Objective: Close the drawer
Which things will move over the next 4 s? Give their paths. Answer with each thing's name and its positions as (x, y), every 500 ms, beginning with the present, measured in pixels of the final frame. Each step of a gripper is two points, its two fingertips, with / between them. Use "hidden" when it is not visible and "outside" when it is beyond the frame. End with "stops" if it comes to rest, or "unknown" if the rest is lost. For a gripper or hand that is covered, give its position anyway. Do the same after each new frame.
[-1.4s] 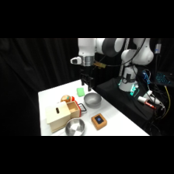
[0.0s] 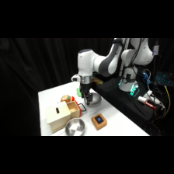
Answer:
wooden drawer with red front: (73, 110) (73, 110) (73, 110) (72, 110) (70, 111) (66, 112) (63, 114) stops
black robot gripper: (83, 98)/(88, 104) (84, 102)/(89, 109) (83, 105)/(88, 112) (80, 107)/(85, 113) (77, 108)/(81, 114) (73, 109)/(77, 115) (71, 110)/(74, 116) (70, 107)/(74, 113) (71, 100)/(75, 105)

